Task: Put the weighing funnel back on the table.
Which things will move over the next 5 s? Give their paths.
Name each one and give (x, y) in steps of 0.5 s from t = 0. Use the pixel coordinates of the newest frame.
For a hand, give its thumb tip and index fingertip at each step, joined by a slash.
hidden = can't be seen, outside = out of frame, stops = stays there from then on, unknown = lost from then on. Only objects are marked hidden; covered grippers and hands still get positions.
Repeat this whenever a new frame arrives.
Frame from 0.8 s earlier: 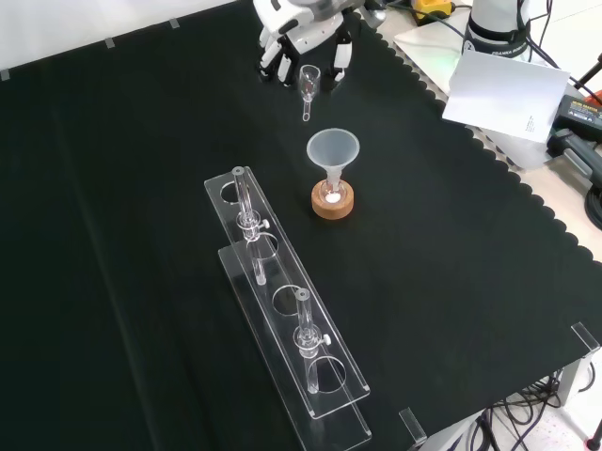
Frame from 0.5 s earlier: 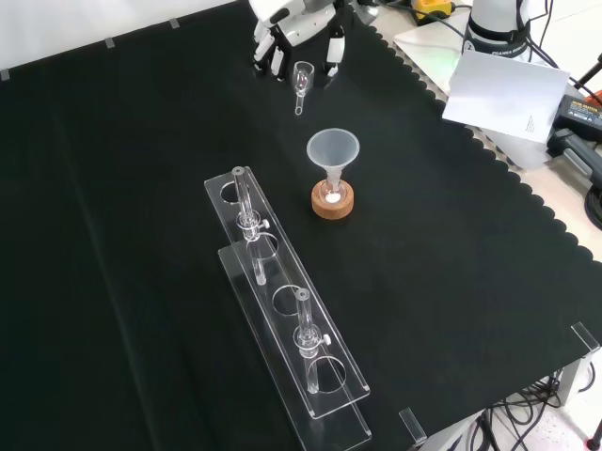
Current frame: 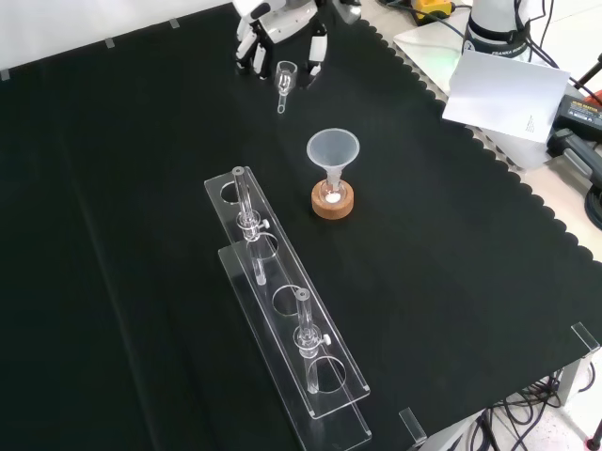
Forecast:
glass weighing funnel: (285, 83) (264, 102) (244, 121) (233, 141) (226, 161) (225, 174) (224, 187) (225, 194) (224, 195) (222, 197) (220, 199)
robot hand: (303, 82)/(271, 78) (282, 101)/(250, 98) (261, 121)/(230, 118) (250, 141)/(219, 139) (243, 160)/(212, 158) (242, 173)/(211, 172) (240, 186)/(210, 186) (240, 192)/(211, 193) (239, 193)/(210, 195) (237, 196)/(208, 198) (236, 198)/(206, 200)

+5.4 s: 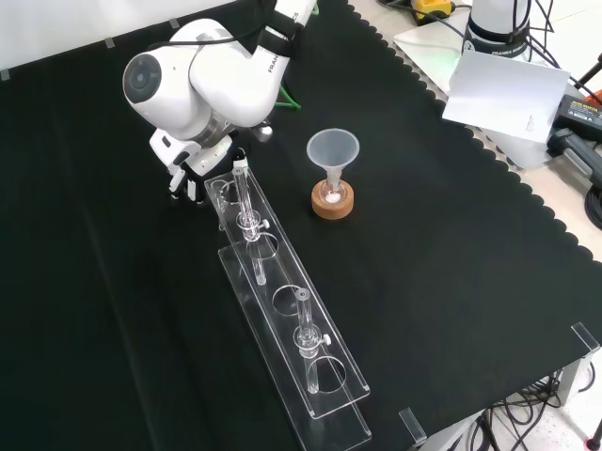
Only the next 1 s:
robot hand: (235, 198)/(205, 201) (247, 200)/(177, 214) (253, 186)/(183, 197)

